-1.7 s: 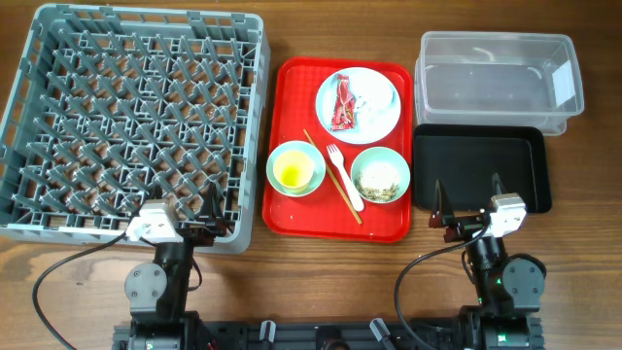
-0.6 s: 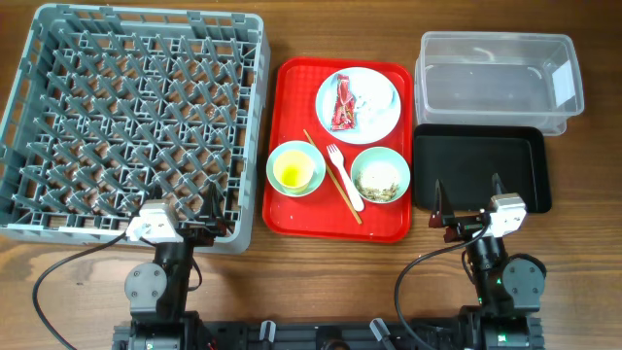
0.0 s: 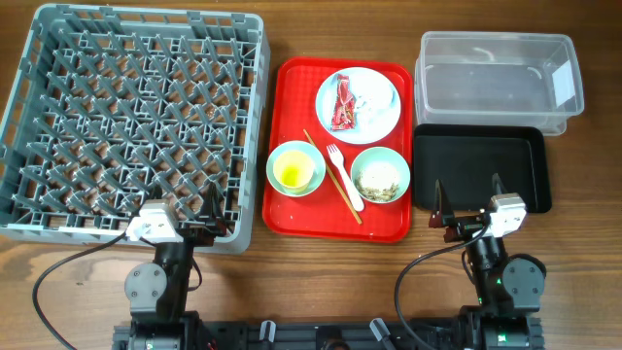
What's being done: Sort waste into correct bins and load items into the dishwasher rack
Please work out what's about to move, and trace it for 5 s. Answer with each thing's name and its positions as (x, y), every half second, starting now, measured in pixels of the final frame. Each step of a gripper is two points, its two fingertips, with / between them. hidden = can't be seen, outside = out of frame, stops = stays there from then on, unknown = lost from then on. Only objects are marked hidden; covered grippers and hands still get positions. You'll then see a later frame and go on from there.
robot's left gripper: (161, 186)/(211, 184) (163, 190)/(212, 187) (160, 189)/(211, 181) (159, 182)/(210, 173) (158, 177)/(209, 167) stops
robot's right gripper: (439, 180)/(492, 175) (438, 183)/(488, 179) (441, 165)/(493, 164) (429, 115)/(477, 114) (389, 91)/(438, 86) (356, 85)/(395, 88) (354, 93)/(387, 105) (361, 46)/(403, 56) (359, 66)/(398, 77) (360, 86)/(392, 98) (376, 106)/(376, 107)

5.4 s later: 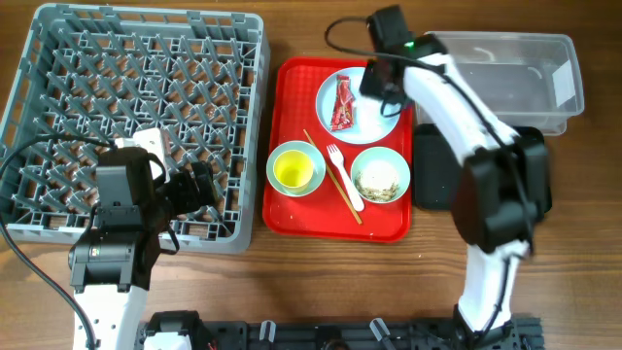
red wrapper: (342, 103) (345, 105) (345, 105) (345, 105) (354, 103) (365, 100) (412, 75) (432, 89) stops
robot's right gripper: (383, 90)/(384, 90) (449, 40)/(484, 56) (354, 65)/(390, 63) (333, 107)/(361, 107) (343, 115)/(356, 116) (367, 105)/(368, 105) (442, 56)/(475, 70) (421, 86)/(463, 98) (396, 121)/(440, 123) (334, 172)/(366, 168) (345, 181)/(350, 181)

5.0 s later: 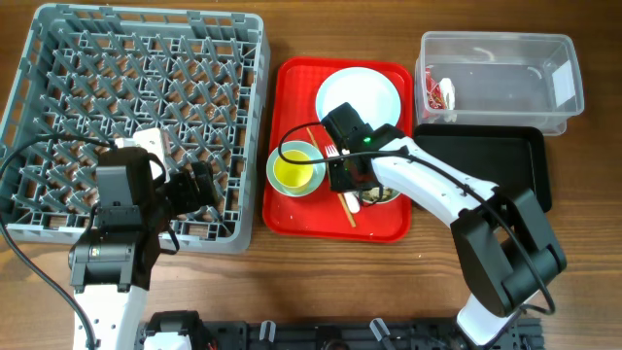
light green bowl: (379, 175) (393, 168) (428, 151) (430, 159) (443, 150) (457, 141) (470, 131) (470, 146) (466, 150) (460, 127) (417, 107)
rice and food scraps: (378, 182) (393, 175) (429, 157) (437, 166) (450, 168) (463, 169) (475, 171) stops
robot's right gripper: (345, 181)/(350, 181) (359, 170)/(359, 170) (403, 140)/(403, 140) (417, 147)/(418, 148) (443, 137)/(443, 138) (479, 123)/(479, 124) (486, 112)/(486, 112) (480, 124)/(480, 125) (472, 134)/(472, 134) (461, 149)/(461, 149) (393, 100)/(393, 99)

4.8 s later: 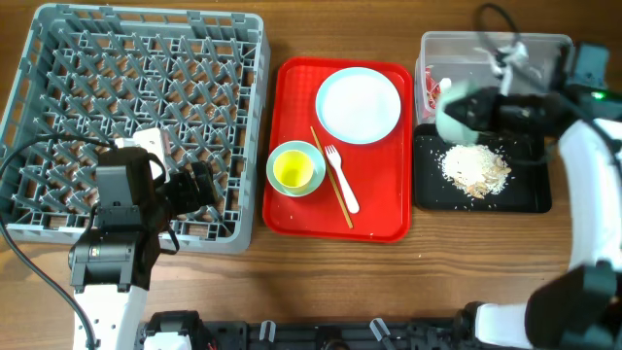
light green bowl: (456, 113) (359, 98) (348, 112) stops
yellow cup: (294, 169) (294, 169) (294, 169) (294, 169) (298, 164) (303, 159) (305, 128) (292, 117) (281, 125) (279, 129) (274, 134)
robot's left gripper: (158, 177)/(209, 167) (158, 177)/(209, 167) (158, 177)/(209, 167) (158, 177)/(209, 167) (158, 177)/(209, 167) (159, 177)/(210, 167) (194, 153)/(239, 153) (252, 124)/(276, 152) (264, 121)/(278, 166) (275, 125)/(286, 166) (276, 127)/(285, 162)
robot's right gripper: (440, 105)/(440, 105) (343, 105)/(344, 105) (329, 128)/(334, 125) (322, 135)/(341, 128) (296, 160)/(316, 151) (313, 168)/(314, 168) (334, 107)/(335, 107) (294, 118)/(295, 118) (289, 126)/(290, 126) (285, 131)/(285, 131) (278, 138)/(279, 138)

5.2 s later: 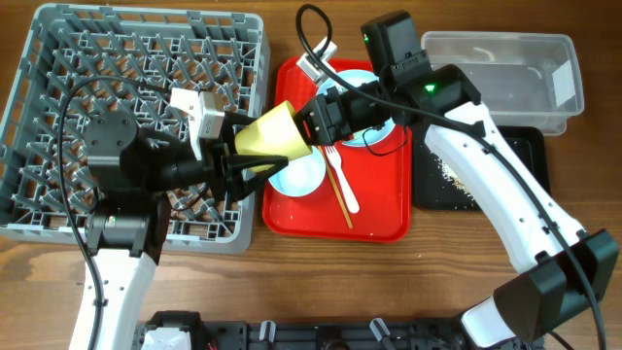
yellow cup: (272, 135) (272, 133) (233, 122) (168, 144) (154, 167) (158, 176) (164, 182) stops
robot's left gripper: (276, 128)/(285, 160) (274, 130)/(283, 150) (228, 131)/(245, 134) (160, 168)/(183, 158) (141, 186)/(165, 174) (145, 198)/(181, 180) (143, 166)/(186, 143) (233, 141)/(278, 140) (302, 165)/(338, 177) (319, 187)/(321, 188) (324, 169)/(324, 169)
robot's right gripper: (278, 139)/(279, 139) (277, 136)/(280, 137) (309, 110)/(318, 112) (380, 119)/(393, 120) (412, 113)/(429, 115) (412, 116)/(429, 118) (413, 121)/(436, 123) (452, 115)/(487, 125) (450, 114)/(500, 128) (450, 116)/(500, 130) (450, 119)/(500, 133)

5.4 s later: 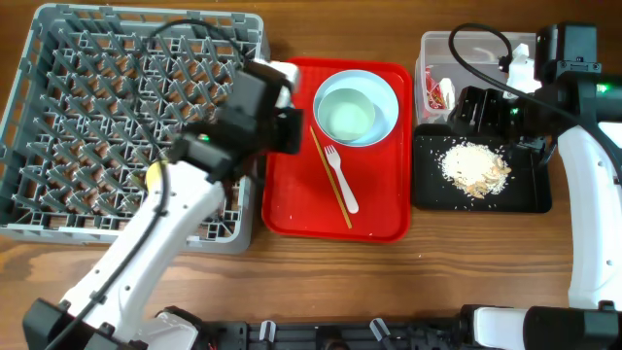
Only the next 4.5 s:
light blue bowl: hidden hidden hidden (197, 112) (190, 121) stops
robot's left gripper: (293, 119)/(293, 119) (229, 92)/(229, 92) (215, 90)/(215, 90) (182, 102)/(184, 93) (144, 116)/(151, 98) (162, 95)/(188, 80) (288, 78)/(333, 93) (341, 108)/(379, 127) (357, 134)/(361, 136) (360, 118)/(360, 118)
robot's right gripper: (449, 120)/(500, 133) (450, 120)/(500, 133) (449, 120)/(500, 133) (449, 121)/(500, 135) (449, 122)/(500, 136) (449, 123)/(500, 137) (464, 127)/(517, 147) (467, 129)/(520, 151) stops

